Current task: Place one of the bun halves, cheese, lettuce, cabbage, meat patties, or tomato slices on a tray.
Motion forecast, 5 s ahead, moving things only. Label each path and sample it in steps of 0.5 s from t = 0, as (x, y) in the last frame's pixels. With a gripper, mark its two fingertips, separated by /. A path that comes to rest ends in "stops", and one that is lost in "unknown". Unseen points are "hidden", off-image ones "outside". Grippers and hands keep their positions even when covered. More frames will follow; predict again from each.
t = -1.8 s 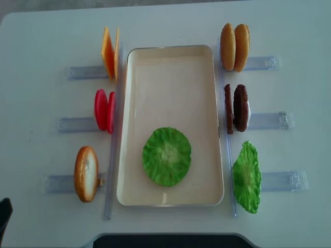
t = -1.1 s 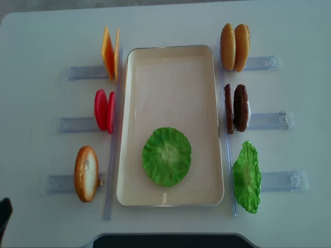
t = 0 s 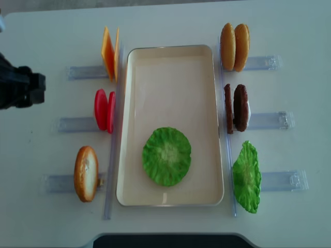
red tomato slice: (111, 112) (111, 112) (111, 112) (111, 112) (111, 112) (111, 112) (111, 112) (111, 111) (116, 102) (112, 97) (98, 132)
black robot gripper: (42, 99)/(31, 102) (67, 90)/(53, 93) (95, 85)/(78, 87) (112, 90)/(96, 93) (118, 104)/(104, 106) (116, 107)/(105, 109) (114, 110)/(107, 111) (113, 111)/(108, 111) (118, 102)/(114, 102) (111, 95)/(107, 95) (97, 133)/(93, 133)

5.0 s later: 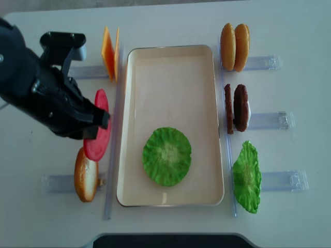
red tomato slice: (97, 135) (145, 141) (175, 141) (179, 146) (179, 150) (168, 148) (163, 150) (160, 157) stops
black robot gripper: (96, 136)/(92, 136) (141, 141)/(138, 143) (170, 140)/(167, 143) (175, 145)/(172, 147) (175, 149)/(172, 151) (164, 146)/(161, 150) (168, 151)/(156, 154) (132, 152)/(122, 150) (72, 142)/(62, 141) (37, 163)/(25, 169) (23, 182)/(13, 217)

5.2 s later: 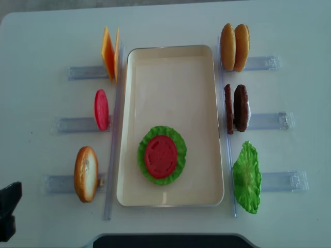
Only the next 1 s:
black robot gripper: (20, 185)/(11, 233) (12, 192)/(6, 216) (5, 198)/(2, 199)

